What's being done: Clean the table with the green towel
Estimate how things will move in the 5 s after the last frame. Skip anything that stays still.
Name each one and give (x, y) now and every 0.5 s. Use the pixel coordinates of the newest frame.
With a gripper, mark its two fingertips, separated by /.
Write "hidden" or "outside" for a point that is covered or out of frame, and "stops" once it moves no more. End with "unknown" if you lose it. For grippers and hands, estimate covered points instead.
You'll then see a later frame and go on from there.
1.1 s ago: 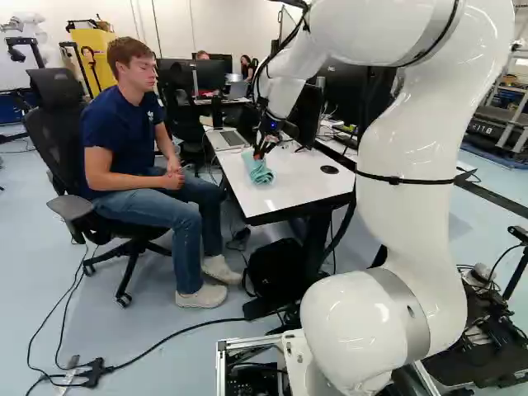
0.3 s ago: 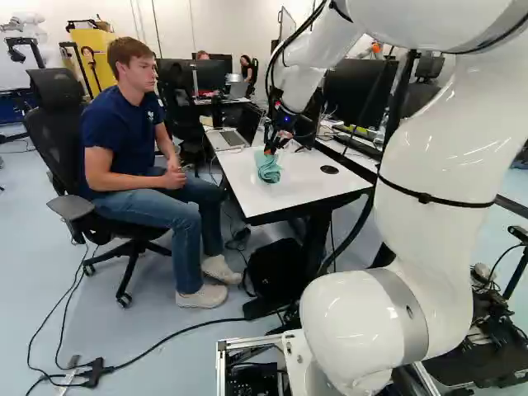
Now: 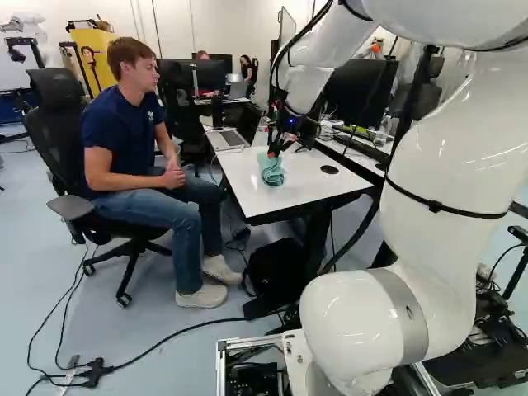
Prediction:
green towel: (271, 169) (279, 172) (280, 170) (285, 166) (292, 163) (304, 161) (315, 159) (325, 157) (325, 170) (324, 174) (324, 174)
robot's right gripper: (269, 159)/(270, 159) (276, 161)/(277, 162) (278, 159)/(279, 159) (280, 158)/(281, 158) (291, 150)/(292, 151) (303, 150)/(304, 150) (314, 148)/(315, 149) (324, 146)/(325, 147) (330, 143)/(334, 146) (321, 134)/(347, 150) (320, 133)/(348, 150)

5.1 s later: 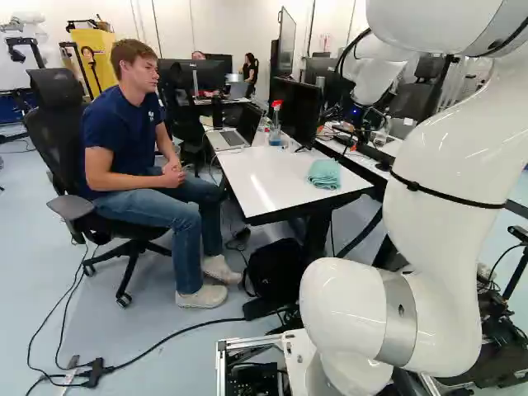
robot's right gripper: (319, 133)/(348, 150) (315, 133)/(344, 150) (309, 134)/(338, 150) (302, 135)/(331, 151) (298, 135)/(328, 151) (298, 138)/(328, 153) (297, 143)/(328, 156) (296, 150)/(327, 161) (292, 158)/(325, 166) (286, 166)/(319, 170) (280, 173)/(314, 174)

